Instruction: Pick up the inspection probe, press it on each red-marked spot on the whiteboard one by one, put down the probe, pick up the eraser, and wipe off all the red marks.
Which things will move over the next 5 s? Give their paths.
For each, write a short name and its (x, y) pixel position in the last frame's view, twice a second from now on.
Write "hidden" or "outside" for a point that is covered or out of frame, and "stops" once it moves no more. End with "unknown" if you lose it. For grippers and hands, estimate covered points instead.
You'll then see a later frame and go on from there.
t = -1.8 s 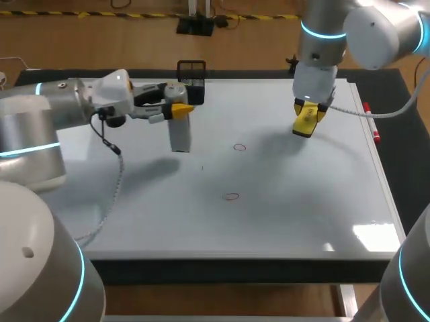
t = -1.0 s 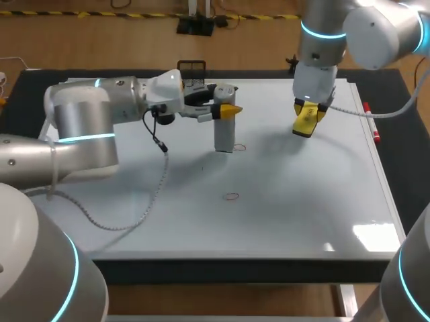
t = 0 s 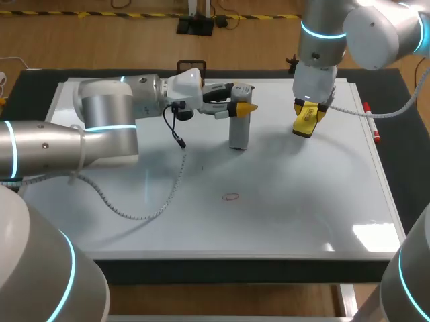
grey cylindrical inspection probe: (240, 116) (240, 116) (238, 115) (229, 107) (200, 101) (162, 96) (132, 100) (120, 102) stops
yellow whiteboard eraser: (307, 119) (307, 119) (307, 119) (307, 119) (307, 119) (307, 119) (307, 119) (296, 120) (267, 126) (240, 134) (227, 141)
robot's left gripper: (250, 96) (250, 96) (250, 96) (243, 86) (213, 76) (170, 72) (134, 76) (124, 78) stops
robot's right gripper: (310, 115) (310, 115) (310, 115) (310, 115) (310, 115) (310, 115) (310, 115) (306, 116) (269, 122) (236, 133) (226, 137)

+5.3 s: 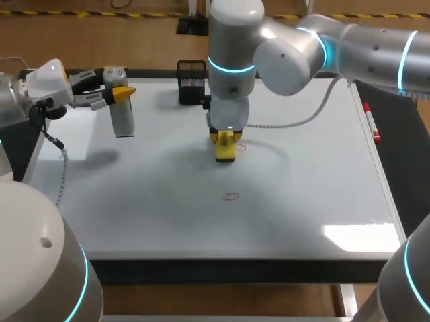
grey cylindrical inspection probe: (120, 102) (120, 102) (120, 102) (120, 102) (120, 102) (120, 102) (125, 104) (132, 106) (148, 118) (182, 146) (209, 164)
yellow whiteboard eraser: (226, 144) (236, 144) (246, 144) (258, 138) (272, 128) (291, 120) (296, 118) stops
robot's left gripper: (124, 78) (124, 78) (124, 78) (124, 78) (124, 78) (124, 78) (124, 78) (125, 78) (154, 94) (192, 126) (220, 143)
robot's right gripper: (226, 139) (230, 141) (244, 141) (258, 140) (271, 124) (294, 116) (300, 114) stops

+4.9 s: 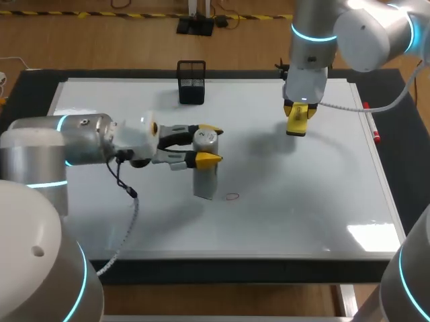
grey cylindrical inspection probe: (206, 164) (221, 166) (229, 167) (230, 167) (232, 166) (233, 167) (233, 169) (217, 158) (190, 141) (162, 133) (132, 131)
robot's left gripper: (216, 142) (235, 148) (242, 146) (244, 146) (244, 148) (243, 150) (244, 151) (241, 144) (205, 119) (160, 106) (124, 103)

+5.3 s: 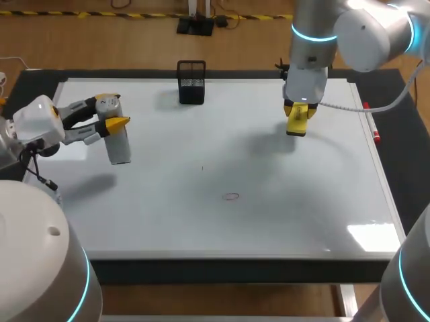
yellow whiteboard eraser: (298, 117) (286, 126) (261, 146) (241, 164) (222, 182) (214, 192) (217, 194) (225, 194) (235, 193) (251, 188) (233, 187)
robot's right gripper: (300, 114) (288, 122) (262, 142) (232, 164) (216, 181) (214, 187) (216, 189) (225, 189) (236, 188) (251, 184) (244, 179)

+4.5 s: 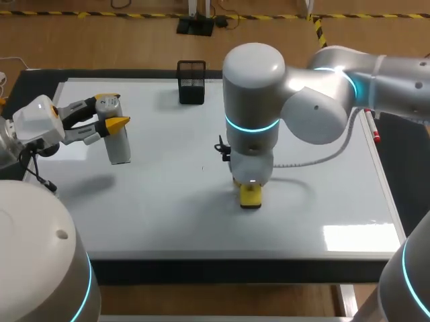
yellow whiteboard eraser: (251, 188) (233, 187) (219, 187) (216, 191) (226, 191) (243, 190) (247, 186) (250, 173) (251, 170) (245, 146) (241, 124)
robot's right gripper: (251, 184) (244, 179) (217, 183) (214, 188) (226, 188) (244, 186) (249, 183) (253, 166) (252, 165) (247, 142) (239, 118)

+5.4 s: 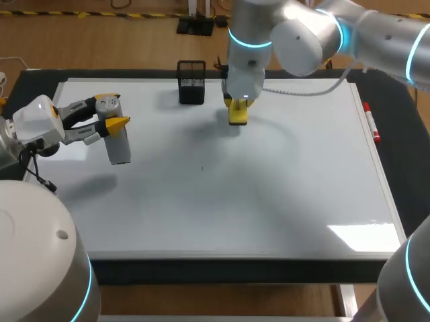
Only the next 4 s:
yellow whiteboard eraser: (238, 108) (235, 99) (234, 95) stops
robot's right gripper: (239, 104) (236, 94) (235, 90) (235, 90) (237, 90) (248, 83) (261, 71) (269, 59) (276, 48)

